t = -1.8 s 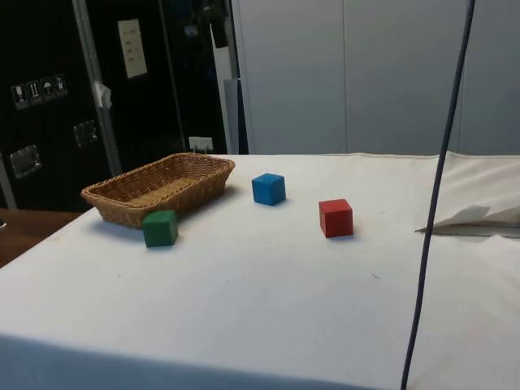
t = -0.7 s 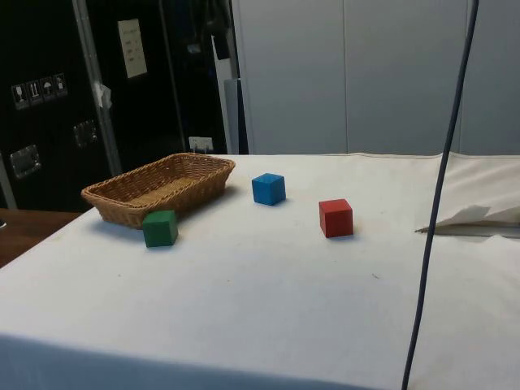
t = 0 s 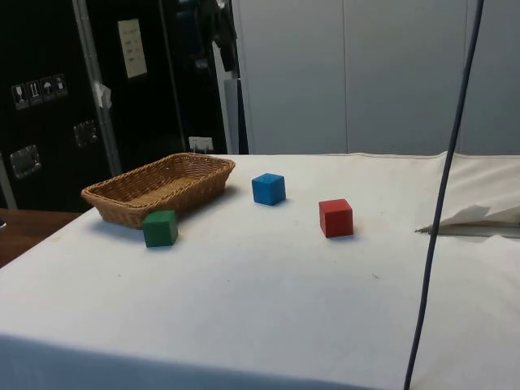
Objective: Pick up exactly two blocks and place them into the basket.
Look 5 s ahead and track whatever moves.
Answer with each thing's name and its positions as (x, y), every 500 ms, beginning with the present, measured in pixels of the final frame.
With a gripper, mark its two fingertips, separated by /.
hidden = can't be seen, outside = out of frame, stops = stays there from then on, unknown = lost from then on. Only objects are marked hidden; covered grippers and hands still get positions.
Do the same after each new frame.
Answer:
robot gripper: (204, 84)/(230, 69) (220, 118)/(242, 101) (237, 146)/(257, 128) (252, 165)/(271, 147) (260, 171)/(279, 154) (271, 175)/(289, 159) (288, 180)/(302, 165) (302, 186)/(311, 170) (312, 195)/(313, 176) (323, 202)/(318, 182) (335, 208)/(325, 188)

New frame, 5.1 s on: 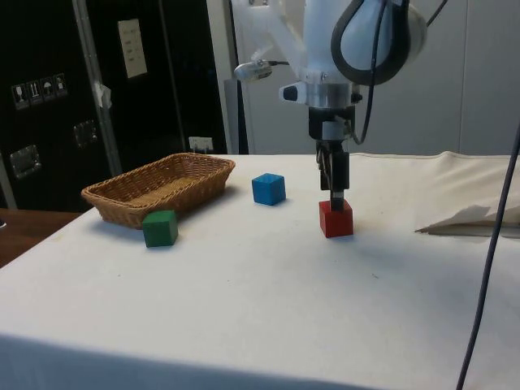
red cube: (336, 218) (336, 218) (336, 218) (336, 218) (333, 215) (325, 211) (306, 200) (277, 183) (249, 166) (227, 149) (218, 147)
robot gripper: (337, 209)/(327, 188) (343, 213)/(329, 193) (340, 218)/(327, 196) (342, 221)/(330, 201) (340, 222)/(331, 207) (332, 218)/(324, 202) (313, 207)/(305, 192) (283, 190)/(277, 175) (252, 172)/(248, 158) (230, 155)/(227, 141) (220, 153)/(218, 140)

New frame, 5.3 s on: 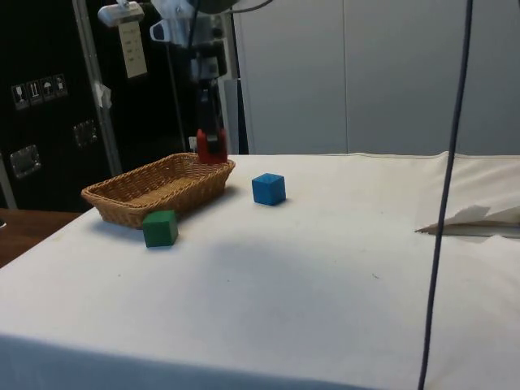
red cube: (212, 146) (203, 158) (187, 156) (172, 154) (156, 152) (156, 166) (157, 181) (156, 190) stops
robot gripper: (214, 152)/(213, 139) (203, 163)/(206, 149) (187, 160)/(191, 148) (171, 158)/(176, 146) (154, 156)/(161, 144) (154, 168)/(162, 157) (154, 179)/(162, 169) (153, 181)/(164, 171) (153, 169)/(166, 156) (153, 155)/(169, 141) (157, 134)/(174, 121)

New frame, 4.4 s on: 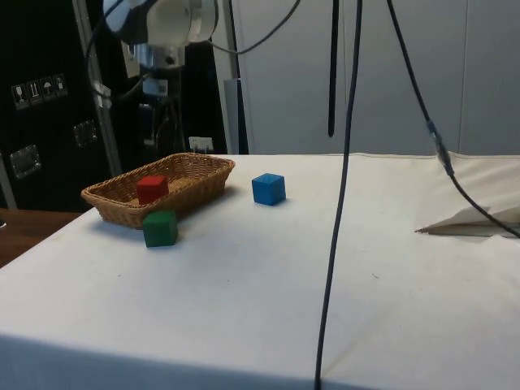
robot gripper: (152, 159)/(168, 145) (156, 139)/(173, 125) (160, 118)/(178, 105) (162, 108)/(180, 95) (164, 105)/(182, 92) (169, 108)/(187, 95) (185, 126)/(203, 112) (199, 139)/(216, 124) (217, 147)/(232, 132) (231, 161)/(247, 146) (235, 170)/(254, 154)

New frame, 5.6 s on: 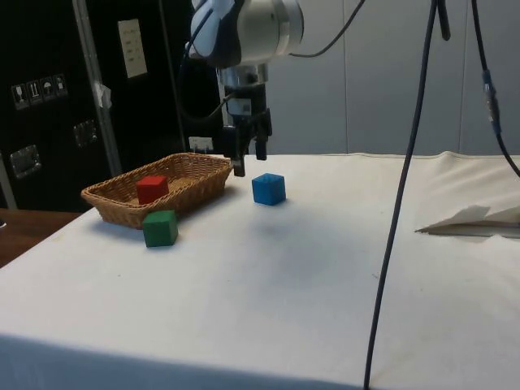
blue cube: (269, 189) (269, 189) (269, 189) (269, 189) (269, 189) (266, 184) (255, 163) (245, 143) (231, 135) (214, 142) (197, 154)
robot gripper: (240, 174)/(262, 158) (248, 179)/(271, 163) (256, 183)/(279, 168) (256, 188)/(280, 176) (261, 193)/(275, 182) (258, 187)/(273, 176) (247, 166)/(263, 156) (237, 146)/(252, 136) (223, 138)/(239, 128) (206, 146)/(221, 135) (189, 158)/(204, 147)

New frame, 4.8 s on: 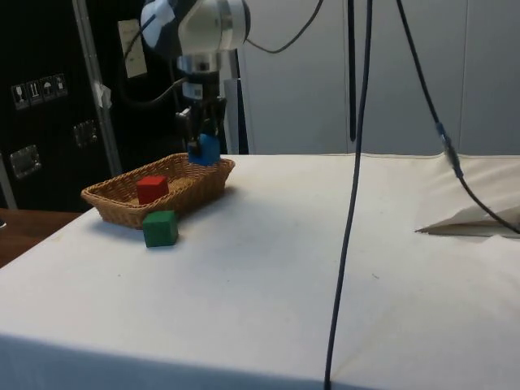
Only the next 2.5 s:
blue cube: (204, 149) (187, 161) (186, 169) (186, 178) stops
robot gripper: (196, 154)/(211, 143) (179, 164)/(194, 154) (176, 169)/(197, 156) (173, 174)/(201, 159) (167, 154)/(198, 139) (159, 148)/(193, 133)

